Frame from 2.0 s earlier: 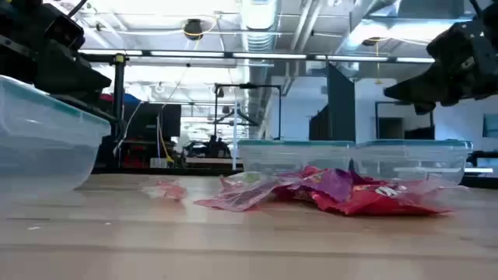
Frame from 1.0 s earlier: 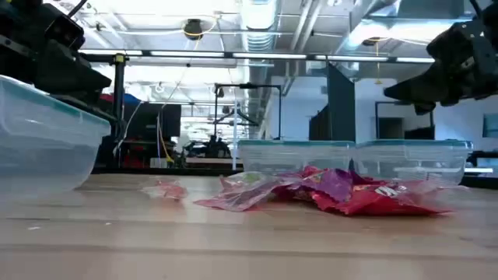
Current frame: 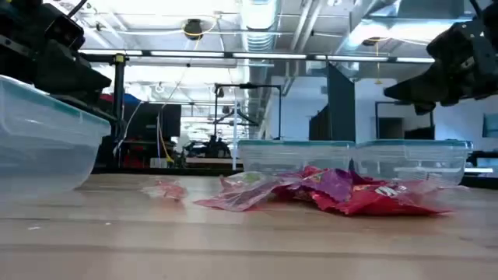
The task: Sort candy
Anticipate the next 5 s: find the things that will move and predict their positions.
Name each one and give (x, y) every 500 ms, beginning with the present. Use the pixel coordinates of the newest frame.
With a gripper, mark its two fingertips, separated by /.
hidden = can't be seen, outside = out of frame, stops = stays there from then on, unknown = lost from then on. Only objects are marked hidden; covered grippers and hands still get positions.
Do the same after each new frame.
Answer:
clear plastic container with teal-rimmed lid: (296, 160) (296, 160) (296, 160) (296, 160) (296, 160) (296, 160) (296, 160) (296, 160) (246, 159) stops
left gripper: (111, 81)/(110, 83) (111, 81)/(110, 83) (111, 81)/(110, 83) (111, 81)/(110, 83) (111, 81)/(110, 83) (116, 77)/(115, 80) (121, 75)/(120, 78) (130, 72)/(128, 75) (150, 48)/(149, 52) (219, 75)/(216, 79) (223, 127)/(219, 128)
right gripper: (384, 91)/(384, 94) (384, 91)/(384, 94) (383, 91)/(384, 95) (382, 92)/(383, 95) (381, 93)/(382, 96) (370, 62)/(371, 65) (333, 84)/(335, 87) (304, 142)/(308, 144) (258, 137)/(262, 139) (287, 106)/(289, 109) (286, 134)/(289, 137)

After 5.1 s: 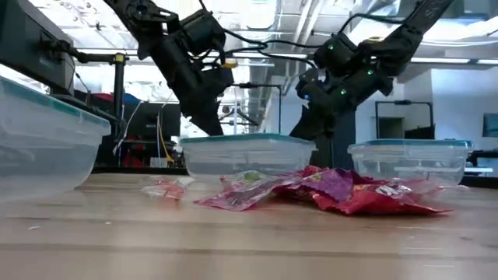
clear plastic container with teal-rimmed lid: (247, 159) (228, 159) (232, 159) (247, 159) (247, 159) (247, 159) (247, 159) (247, 159) (247, 159) (238, 159) (229, 159)
left gripper: (223, 137)/(220, 138) (221, 124)/(218, 125) (219, 133)/(216, 135) (229, 129)/(226, 130) (244, 117)/(241, 119) (246, 117)/(243, 119) (247, 117)/(244, 118) (247, 135)/(244, 137) (251, 136)/(247, 138) (234, 135)/(230, 137) (217, 135)/(212, 136)
right gripper: (286, 140)/(289, 142) (284, 98)/(287, 103) (270, 113)/(273, 119) (283, 127)/(287, 133) (304, 134)/(310, 143) (292, 153)/(298, 166) (284, 151)/(289, 167) (281, 147)/(286, 159) (283, 127)/(279, 142) (275, 131)/(274, 141) (266, 135)/(269, 139)

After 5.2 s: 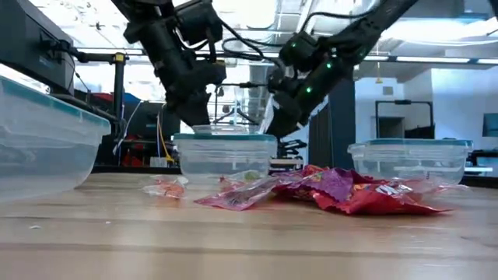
clear plastic container with teal-rimmed lid: (225, 159) (232, 159) (239, 159) (242, 159) (239, 158) (235, 158) (230, 157) (230, 157) (233, 158) (238, 159) (212, 157)
left gripper: (210, 135)/(205, 136) (222, 131)/(218, 133) (235, 127)/(231, 129) (244, 129)/(241, 131) (249, 135)/(246, 137) (250, 135)/(247, 136) (251, 135)/(248, 136) (257, 135)/(254, 137) (264, 136)/(261, 138) (266, 137)/(263, 138) (244, 135)/(241, 136)
right gripper: (263, 136)/(267, 138) (277, 143)/(282, 148) (292, 150)/(297, 158) (289, 154)/(295, 163) (274, 152)/(280, 161) (278, 149)/(284, 158) (281, 145)/(287, 155) (279, 143)/(283, 154) (278, 141)/(282, 153) (291, 141)/(289, 154) (278, 150)/(283, 160)

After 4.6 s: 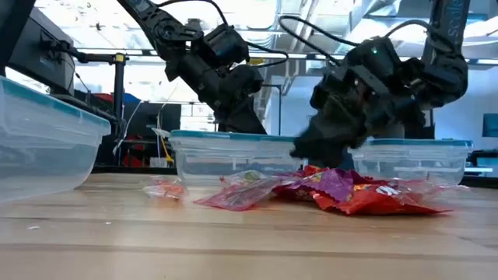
clear plastic container with teal-rimmed lid: (239, 159) (210, 157) (206, 157) (224, 158) (237, 158) (234, 158) (230, 158) (226, 157) (231, 158) (236, 159) (231, 158)
left gripper: (267, 137)/(264, 138) (240, 132)/(237, 133) (223, 121)/(220, 122) (227, 130)/(224, 132) (246, 135)/(243, 136) (244, 134)/(241, 136) (243, 134)/(240, 135) (251, 135)/(248, 136) (261, 136)/(258, 137) stops
right gripper: (293, 142)/(290, 154) (278, 150)/(283, 160) (277, 150)/(283, 160) (279, 150)/(283, 160) (279, 152)/(283, 161) (290, 146)/(292, 156) (289, 144)/(292, 154) (286, 143)/(289, 154) (285, 129)/(302, 153) (289, 148)/(306, 165) (290, 160)/(294, 166)

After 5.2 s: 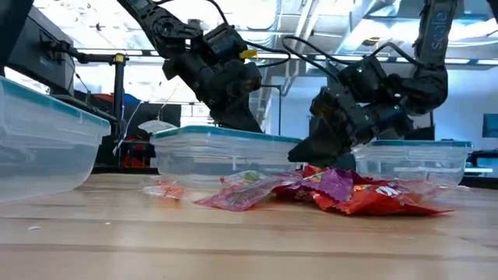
clear plastic container with teal-rimmed lid: (226, 157) (214, 156) (210, 156) (211, 157) (205, 156) (198, 156) (207, 156) (223, 159) stops
left gripper: (264, 135)/(261, 137) (264, 134)/(261, 136) (266, 135)/(263, 137) (256, 136)/(253, 138) (228, 134)/(224, 136) (199, 132)/(195, 134) (211, 132)/(207, 134) (230, 121)/(227, 123) (251, 85)/(247, 86) (267, 78)/(265, 80) (273, 75)/(270, 77)
right gripper: (288, 154)/(289, 160) (282, 149)/(283, 158) (280, 138)/(289, 157) (280, 126)/(298, 156) (277, 137)/(288, 156) (275, 148)/(278, 156) (275, 144)/(279, 153) (277, 118)/(283, 121) (270, 76)/(275, 79) (269, 70)/(274, 75) (269, 69)/(273, 74)

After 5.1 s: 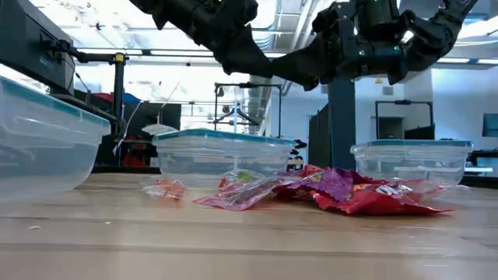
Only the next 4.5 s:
clear plastic container with teal-rimmed lid: (223, 159) (223, 159) (223, 159) (224, 159) (225, 159) (226, 159) (226, 159) (232, 156) (240, 159) (234, 159)
left gripper: (273, 75)/(271, 77) (275, 73)/(245, 79) (277, 72)/(219, 81) (261, 90)/(215, 97) (242, 112)/(217, 116) (223, 135)/(219, 136) (221, 134)/(217, 135) (233, 131)/(229, 133) (247, 135)/(243, 137) (243, 134)/(239, 136)
right gripper: (268, 68)/(273, 74) (268, 69)/(272, 74) (267, 69)/(272, 75) (274, 92)/(278, 98) (283, 120)/(287, 127) (293, 149)/(296, 156) (280, 148)/(282, 159) (279, 141)/(279, 149) (287, 122)/(310, 143) (280, 87)/(309, 117)

